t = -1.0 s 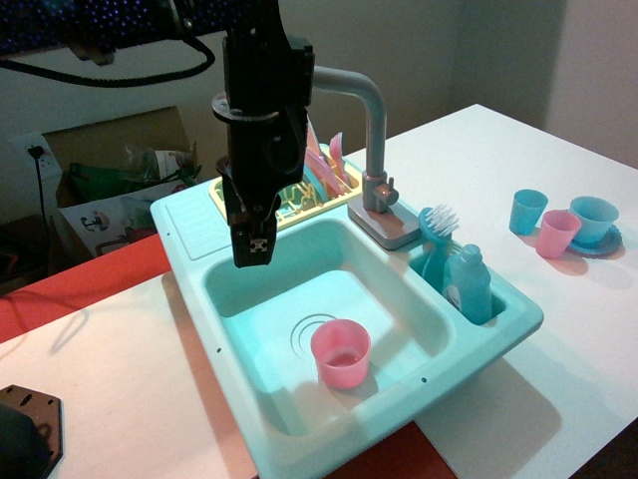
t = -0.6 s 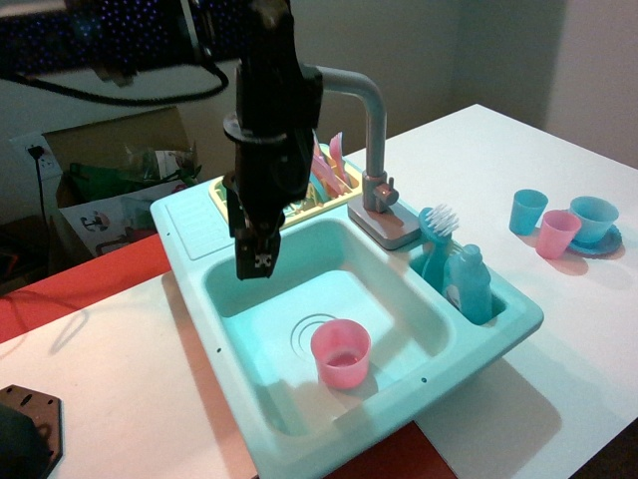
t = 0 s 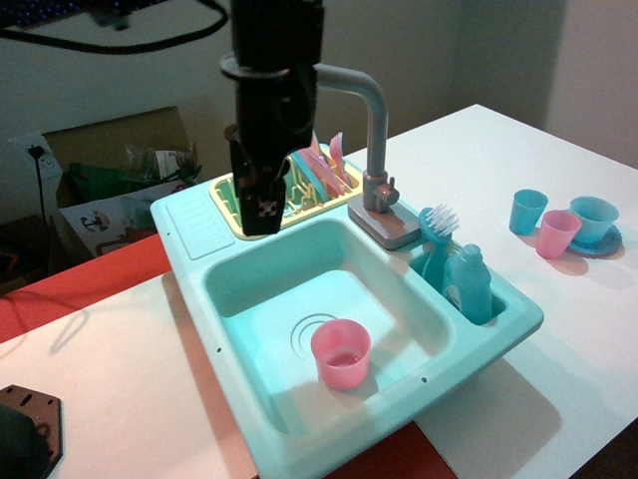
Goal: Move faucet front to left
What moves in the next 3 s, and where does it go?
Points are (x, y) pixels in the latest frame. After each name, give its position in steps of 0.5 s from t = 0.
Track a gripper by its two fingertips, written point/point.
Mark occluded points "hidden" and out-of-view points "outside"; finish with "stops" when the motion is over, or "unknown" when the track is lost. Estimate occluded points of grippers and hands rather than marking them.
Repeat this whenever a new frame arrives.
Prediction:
gray toy faucet: (319, 130) (326, 124) (315, 129) (312, 127) (310, 126) stops
black robot gripper: (260, 233)/(249, 197) (306, 218)/(289, 183) (297, 228)/(281, 194) (266, 208)/(248, 178) (247, 209)/(229, 178) (236, 184)/(213, 157) (165, 130)/(126, 115)

